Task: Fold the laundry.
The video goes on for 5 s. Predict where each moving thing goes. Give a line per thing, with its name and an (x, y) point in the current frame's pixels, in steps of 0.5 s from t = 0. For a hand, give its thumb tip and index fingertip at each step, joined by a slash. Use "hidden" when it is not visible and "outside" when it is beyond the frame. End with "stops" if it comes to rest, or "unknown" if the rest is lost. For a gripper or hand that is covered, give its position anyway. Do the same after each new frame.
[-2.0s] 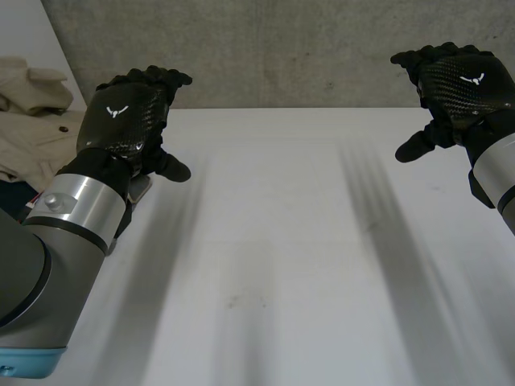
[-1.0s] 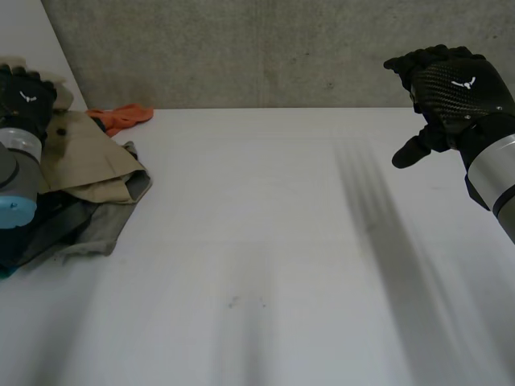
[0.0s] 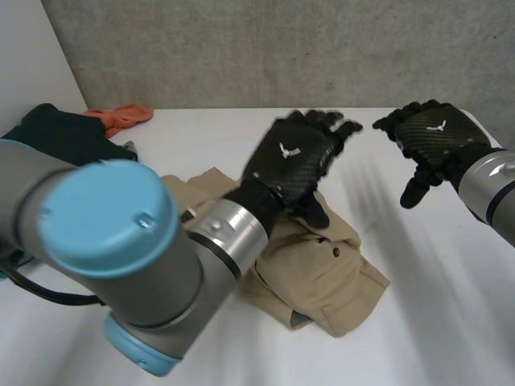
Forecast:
khaki shorts: (274, 244) (274, 244) (270, 240) (282, 148) (286, 207) (286, 228) (287, 224) (296, 207) (304, 190) (309, 131) (304, 144)
left robot hand: (323, 224)/(359, 127) (240, 214)/(285, 143) (271, 211)/(296, 173) (216, 56)/(234, 36) (259, 82)/(282, 7) (204, 180)/(220, 98) (159, 287)/(172, 246) (152, 220)/(159, 191) (145, 152)/(145, 136) (168, 60)/(171, 46) (186, 130)/(193, 102)
right robot hand: (406, 203)/(376, 125) (340, 297)/(330, 216) (342, 263)/(333, 224) (413, 96)/(402, 64) (384, 100)/(378, 27) (378, 230)/(346, 168) (373, 276)/(343, 239) (420, 218)/(387, 177) (467, 160)/(432, 115) (438, 76)/(425, 39) (394, 138)/(383, 106)

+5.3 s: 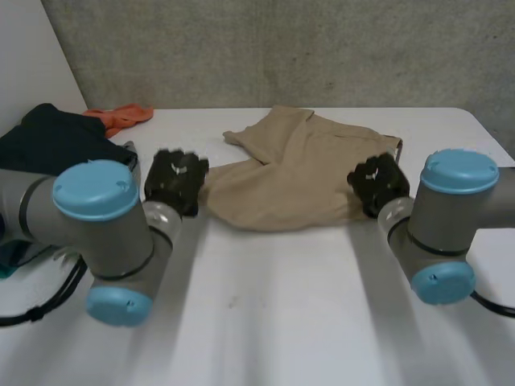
khaki shorts: (299, 171) (310, 215) (318, 243) (330, 193) (328, 203) (334, 203) (339, 202) (333, 205) (314, 212) stops
left robot hand: (194, 211)/(204, 173) (199, 245)/(212, 216) (213, 221)/(228, 202) (257, 137)/(266, 109) (253, 142)/(270, 72) (236, 181)/(256, 107) (216, 206)/(238, 126) (222, 190)/(245, 106) (271, 184)/(298, 109) (280, 231)/(302, 171) (265, 227)/(298, 162)
right robot hand: (369, 211)/(352, 180) (405, 261)/(375, 228) (430, 269)/(394, 232) (415, 179)/(408, 146) (416, 163)/(409, 105) (433, 204)/(425, 162) (420, 217)/(406, 185) (358, 180)/(336, 130) (345, 188)/(328, 110) (357, 220)/(342, 159) (364, 212)/(350, 147)

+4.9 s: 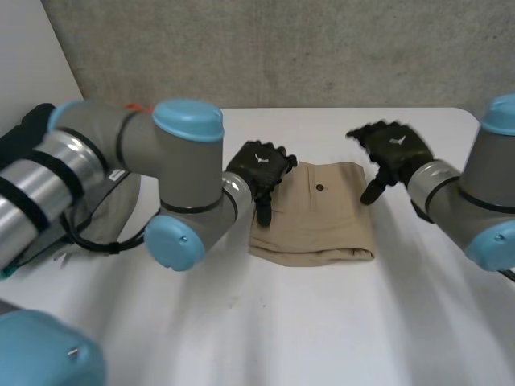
khaki shorts: (313, 214) (313, 214) (369, 183) (429, 159) (490, 160) stops
dark navy shorts: (50, 182) (50, 182) (50, 182) (50, 182) (50, 182) (50, 182) (51, 181) (68, 167) (222, 199) (264, 235) (271, 225)
left robot hand: (264, 223)/(294, 162) (271, 244)/(316, 163) (266, 236)/(310, 153) (264, 229)/(305, 143) (268, 227)/(309, 141) (227, 215)/(261, 137) (37, 143)/(42, 100) (63, 109)/(76, 76) (225, 144)/(246, 93) (211, 231)/(242, 170) (191, 283)/(215, 227)
right robot hand: (365, 200)/(349, 134) (357, 261)/(351, 199) (408, 206)/(407, 162) (449, 162)/(452, 133) outside outside (356, 272)/(307, 205) (398, 228)/(369, 154) (409, 216)/(389, 138) (380, 263)/(355, 191) (344, 274)/(320, 218)

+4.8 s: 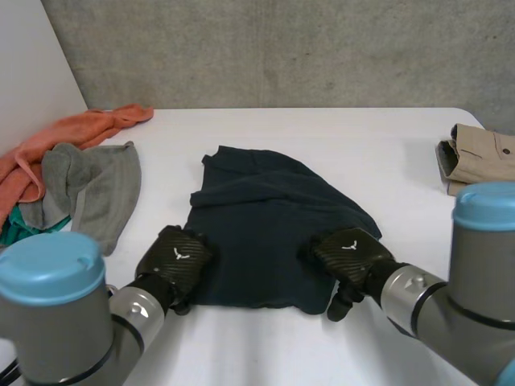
dark navy shorts: (264, 235) (282, 210) (284, 196) (266, 232) (262, 233) (262, 232) (263, 202) (272, 133) (243, 113) (235, 150) (259, 175)
left robot hand: (184, 310)/(209, 256) (202, 243)/(223, 185) (181, 188)/(200, 144) (145, 179)/(154, 153) (148, 179)/(156, 151) (153, 170)/(162, 143) (148, 146)/(157, 119) (129, 56)/(141, 30) (170, 36)/(179, 8) (207, 142)/(226, 88) (199, 179)/(224, 107)
right robot hand: (333, 316)/(307, 253) (361, 210)/(340, 164) (356, 167)/(333, 119) (360, 273)/(348, 209) (320, 306)/(296, 245) (282, 337)/(265, 273) (333, 245)/(315, 205) (441, 78)/(415, 38) (410, 45)/(400, 10) (391, 121)/(380, 78) (387, 158)/(371, 118)

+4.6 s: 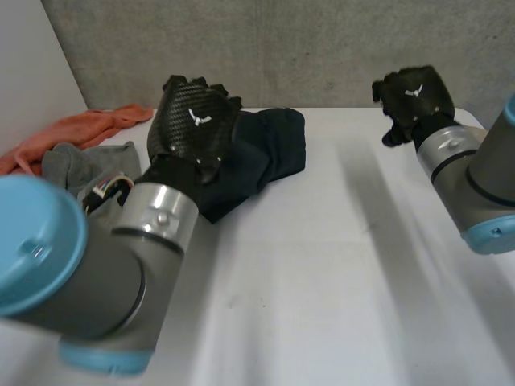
dark navy shorts: (235, 161) (266, 178) (296, 195) (312, 250) (306, 257) (302, 257) (294, 245) (282, 253) (276, 260) (289, 225) (306, 180)
left robot hand: (214, 169)/(236, 109) (195, 182)/(220, 107) (175, 195)/(205, 105) (179, 240)/(202, 168) (179, 325)/(196, 255) (224, 343)/(237, 306) (203, 256)/(212, 228) (183, 272)/(204, 221) (181, 320)/(205, 261) (187, 237)/(206, 191) (195, 121)/(208, 92)
right robot hand: (388, 142)/(376, 96) (387, 162)/(370, 124) (386, 183)/(365, 151) (365, 260)/(338, 221) (342, 221)/(298, 175) (262, 261)/(241, 224) (304, 183)/(278, 157) (332, 179)/(281, 136) (260, 239)/(239, 210) (303, 197)/(286, 169) (376, 130)/(355, 99)

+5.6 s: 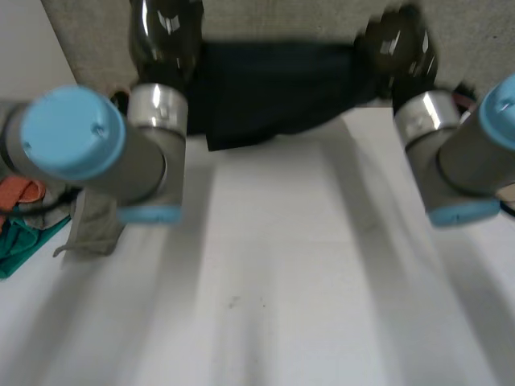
dark navy shorts: (278, 90) (283, 175) (283, 175) (280, 175) (310, 252) (319, 244) (323, 216) (323, 213) (323, 215) (312, 220) (294, 227)
left robot hand: (192, 72)/(199, 44) (192, 224)/(208, 183) (194, 197)/(210, 153) (198, 217)/(215, 177) (211, 324)/(228, 294) (228, 270)/(246, 228) (246, 176)/(264, 116) (237, 184)/(261, 119) (225, 208)/(251, 136) (219, 203)/(240, 120) (216, 189)/(235, 105)
right robot hand: (380, 88)/(359, 48) (379, 231)/(360, 187) (392, 232)/(376, 182) (383, 207)/(367, 175) (443, 286)/(409, 252) (437, 249)/(406, 202) (415, 183)/(393, 121) (427, 204)/(408, 160) (397, 222)/(376, 190) (319, 217)/(284, 170) (296, 228)/(245, 166)

